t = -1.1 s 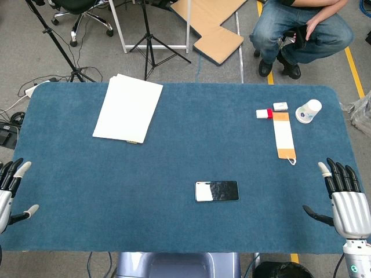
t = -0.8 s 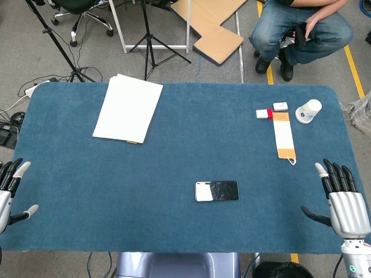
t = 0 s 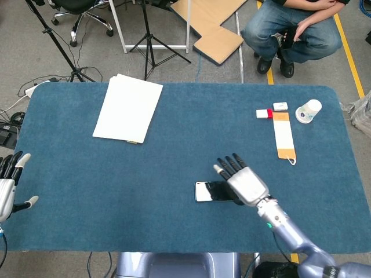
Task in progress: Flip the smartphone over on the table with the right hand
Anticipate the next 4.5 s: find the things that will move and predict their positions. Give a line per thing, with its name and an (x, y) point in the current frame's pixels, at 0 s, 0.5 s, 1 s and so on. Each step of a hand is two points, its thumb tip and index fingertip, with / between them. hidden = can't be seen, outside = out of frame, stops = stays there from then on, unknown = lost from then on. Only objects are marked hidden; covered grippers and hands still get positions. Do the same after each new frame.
light blue smartphone: (217, 191) (217, 191) (217, 192) (215, 192) (207, 190) (198, 185) (194, 188) (195, 190) (200, 190) (200, 190)
right robot hand: (237, 202)/(215, 167) (208, 200)/(193, 181) (209, 202)/(197, 182) (210, 204)/(198, 181) (207, 201)/(196, 175) (197, 189)/(196, 166) (193, 188)/(197, 169) (197, 185)/(200, 164) (218, 180)/(220, 150) (250, 180)/(251, 140)

